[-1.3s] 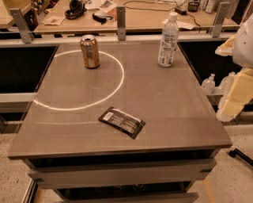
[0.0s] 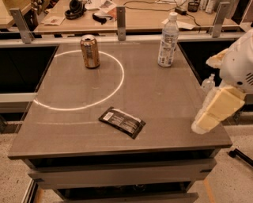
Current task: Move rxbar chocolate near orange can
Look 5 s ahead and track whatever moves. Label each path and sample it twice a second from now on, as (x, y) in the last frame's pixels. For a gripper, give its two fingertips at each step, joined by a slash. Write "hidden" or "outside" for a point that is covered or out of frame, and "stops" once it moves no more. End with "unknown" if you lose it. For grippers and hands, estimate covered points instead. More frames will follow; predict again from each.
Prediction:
black rxbar chocolate bar: (122, 122) (122, 122) (122, 122) (122, 122) (122, 122) (122, 122) (122, 122) (122, 122) (122, 122) (121, 123) (117, 125)
robot gripper: (193, 129)/(206, 62) (176, 141)/(194, 76) (159, 153)/(181, 90) (155, 154)/(179, 92) (140, 155)/(172, 96) (128, 154)/(161, 98) (117, 153)/(150, 100) (108, 148)/(139, 104) (109, 139)/(130, 111) (110, 135)/(128, 112) (113, 130)/(123, 116)

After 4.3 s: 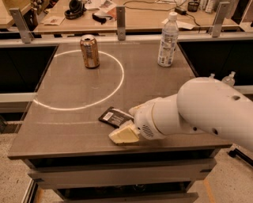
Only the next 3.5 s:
black rxbar chocolate bar: (122, 122) (118, 124) (113, 118) (107, 108) (100, 98) (98, 88) (96, 79) (95, 73)
robot gripper: (109, 136)/(129, 111) (112, 131)/(125, 114) (109, 123)/(119, 109) (103, 112)/(112, 98) (97, 102)/(106, 88) (95, 93)/(103, 79) (92, 83)/(101, 70) (91, 77)/(99, 64)

